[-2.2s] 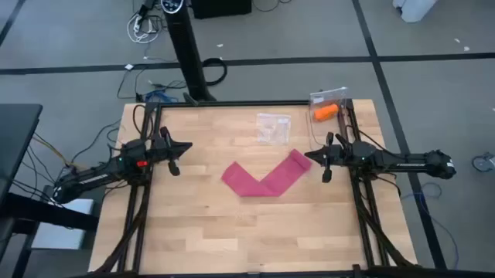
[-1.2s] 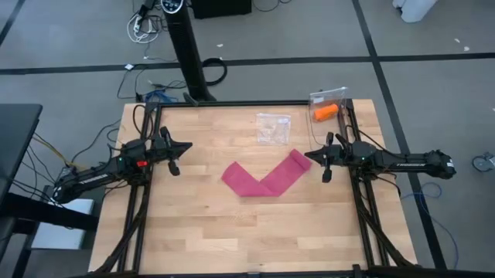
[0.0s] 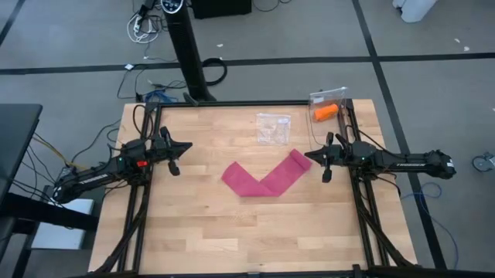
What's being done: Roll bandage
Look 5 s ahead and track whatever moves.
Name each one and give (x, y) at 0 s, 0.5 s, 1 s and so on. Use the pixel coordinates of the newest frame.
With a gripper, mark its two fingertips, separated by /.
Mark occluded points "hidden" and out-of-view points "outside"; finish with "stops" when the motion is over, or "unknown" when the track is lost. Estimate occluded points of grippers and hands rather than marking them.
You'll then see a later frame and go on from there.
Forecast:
robot's right gripper: (305, 154)/(305, 154) (305, 154)/(305, 154) (305, 153)/(305, 153) (310, 148)/(310, 147) (293, 155)/(293, 155) (260, 161)/(261, 159) (246, 168)/(246, 165) (234, 159)/(236, 153) (237, 164)/(238, 159) (237, 164)/(237, 159) (235, 166)/(235, 163)

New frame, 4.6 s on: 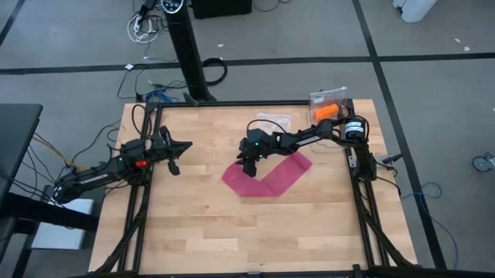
pink bandage: (267, 179) (267, 179) (267, 185) (267, 191) (268, 196) stops
robot's left gripper: (192, 144)/(192, 145) (192, 143)/(192, 144) (192, 144)/(192, 144) (192, 144)/(192, 144) (192, 144)/(192, 144) (192, 144)/(192, 144) (192, 143)/(192, 144) (191, 141)/(191, 141) (186, 136)/(186, 136) (188, 139)/(188, 139) (193, 147)/(193, 148)
robot's right gripper: (236, 164)/(237, 159) (235, 167)/(235, 165) (228, 180)/(228, 179) (228, 215)/(228, 215) (237, 243)/(237, 239) (250, 233)/(252, 223) (301, 177)/(303, 175) (310, 168)/(315, 165) (301, 166)/(309, 158) (302, 165)/(309, 158) (300, 172)/(308, 164)

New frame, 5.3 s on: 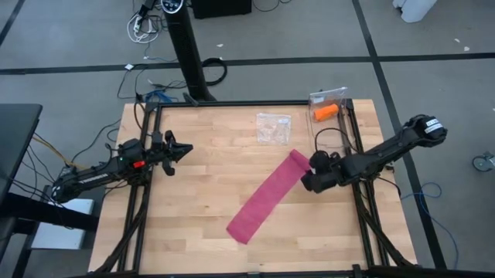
pink bandage: (268, 196) (268, 196) (268, 196) (266, 197) (263, 199) (256, 195) (249, 190) stops
robot's left gripper: (193, 147)/(193, 149) (194, 148)/(195, 150) (196, 149)/(196, 151) (196, 149)/(196, 151) (194, 152)/(194, 153) (198, 155)/(197, 160) (230, 152)/(229, 158) (250, 148)/(250, 155) (251, 152)/(251, 157) (253, 152)/(253, 156) (256, 154)/(256, 155)
robot's right gripper: (306, 171)/(315, 164) (306, 172)/(314, 166) (302, 170)/(310, 164) (303, 166)/(307, 163) (290, 167)/(293, 164) (272, 158)/(273, 153) stops

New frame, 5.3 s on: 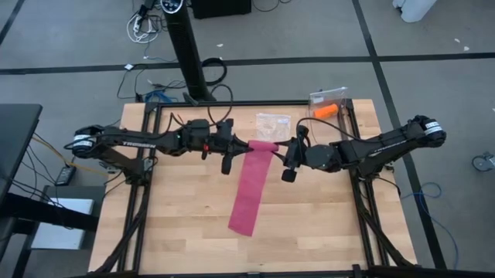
pink bandage: (251, 186) (247, 175) (244, 164) (243, 163) (243, 163) (242, 167) (241, 168) (240, 159) (238, 143) (230, 137) (225, 167)
robot's left gripper: (252, 146)/(252, 147) (241, 132)/(241, 133) (238, 128)/(239, 129) (238, 126)/(238, 127) (237, 126)/(238, 127) (232, 136)/(233, 137) (233, 157)/(233, 158) (230, 162)/(231, 163) (229, 169)/(229, 171) (219, 189)/(219, 191) (215, 193)/(215, 194)
robot's right gripper: (272, 153)/(274, 145) (271, 161)/(274, 147) (259, 211)/(258, 201) (253, 216)/(253, 208) (250, 213)/(250, 212) (249, 212)/(249, 212) (257, 186)/(257, 186) (259, 156)/(259, 156) (252, 112)/(252, 112) (246, 82)/(246, 82) (240, 106)/(242, 102)

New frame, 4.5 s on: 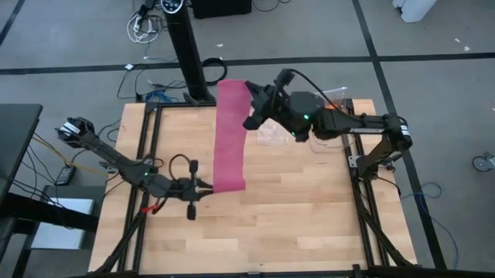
pink bandage: (230, 137) (225, 167) (219, 188) (213, 179) (217, 161) (218, 165) (217, 162) (222, 164) (225, 166) (225, 163) (224, 159)
robot's left gripper: (219, 189)/(219, 191) (215, 193)/(215, 194) (212, 193)/(212, 194) (200, 169)/(200, 170) (204, 162)/(204, 164) (204, 162)/(204, 163) (205, 159)/(205, 160) (209, 160)/(209, 161) (213, 160)/(213, 162) (213, 163)/(213, 164) (208, 160)/(208, 161)
robot's right gripper: (246, 82)/(246, 82) (240, 106)/(242, 102) (254, 128)/(257, 116) (252, 164)/(252, 154) (241, 163)/(240, 150) (230, 151)/(230, 139) (230, 152)/(230, 149) (231, 158)/(230, 148) (230, 149)/(230, 149) (234, 141)/(234, 141) (235, 144)/(235, 144)

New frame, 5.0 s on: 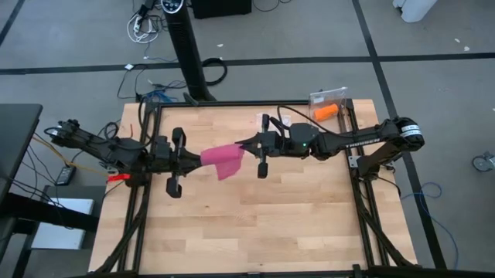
pink bandage: (224, 159) (222, 160) (224, 151) (227, 140) (229, 139) (228, 141) (227, 142) (229, 149) stops
robot's left gripper: (208, 160)/(208, 161) (208, 157)/(208, 159) (213, 144)/(213, 145) (213, 135)/(213, 137) (220, 137)/(220, 138) (217, 137)/(217, 138) (215, 140)/(216, 141) stops
robot's right gripper: (235, 144)/(235, 144) (235, 152)/(235, 143) (238, 173)/(238, 162) (231, 174)/(232, 164) (232, 175)/(232, 165) (241, 179)/(242, 168) (254, 176)/(255, 166) (249, 159)/(250, 150) (249, 168)/(247, 158) (249, 173)/(248, 166) (248, 167)/(248, 164)

